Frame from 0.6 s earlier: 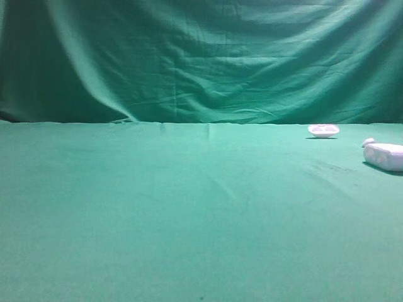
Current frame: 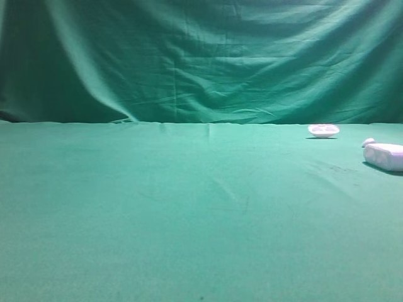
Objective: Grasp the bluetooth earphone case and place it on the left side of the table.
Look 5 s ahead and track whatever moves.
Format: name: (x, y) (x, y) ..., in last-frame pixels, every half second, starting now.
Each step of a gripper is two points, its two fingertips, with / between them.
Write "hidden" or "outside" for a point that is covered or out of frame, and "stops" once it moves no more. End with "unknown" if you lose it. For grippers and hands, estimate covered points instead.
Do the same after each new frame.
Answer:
white earphone case: (387, 157) (387, 157) (387, 157) (387, 157) (387, 157) (387, 157) (387, 157) (346, 124) (223, 97) (18, 116) (5, 153)
black robot gripper: outside outside outside outside outside (388, 125)/(402, 125) (369, 156)/(402, 156) (322, 132)/(364, 131) (205, 104)/(244, 103) (8, 124)/(43, 127) (0, 145)/(43, 147)

